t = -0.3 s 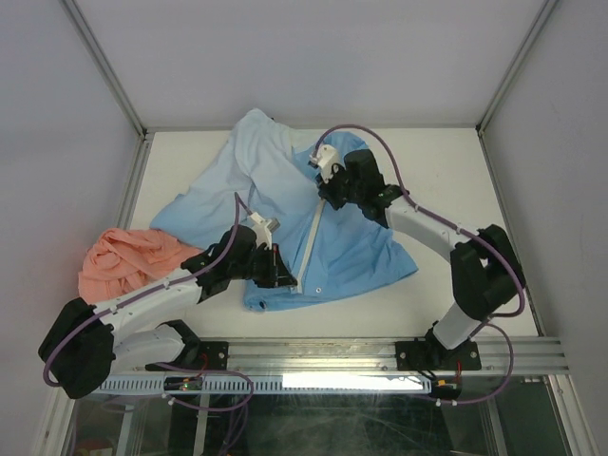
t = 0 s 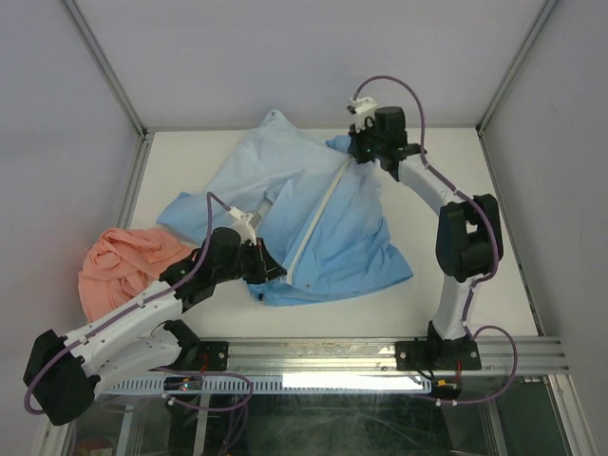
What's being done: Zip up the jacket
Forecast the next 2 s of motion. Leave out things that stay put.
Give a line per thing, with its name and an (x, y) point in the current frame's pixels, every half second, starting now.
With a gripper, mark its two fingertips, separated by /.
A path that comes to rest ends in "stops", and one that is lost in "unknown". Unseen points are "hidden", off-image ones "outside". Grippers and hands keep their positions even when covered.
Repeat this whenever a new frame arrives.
light blue jacket: (293, 216) (309, 209) (325, 203) (313, 206) (289, 209)
robot's left gripper: (286, 273)/(286, 273) (263, 257)/(264, 257) (222, 166)/(222, 166) (190, 209)/(191, 209) (159, 159)/(165, 156)
robot's right gripper: (353, 148)/(353, 148) (391, 130)/(391, 130) (439, 123)/(439, 123) (443, 187)/(443, 187) (504, 119)/(504, 119)

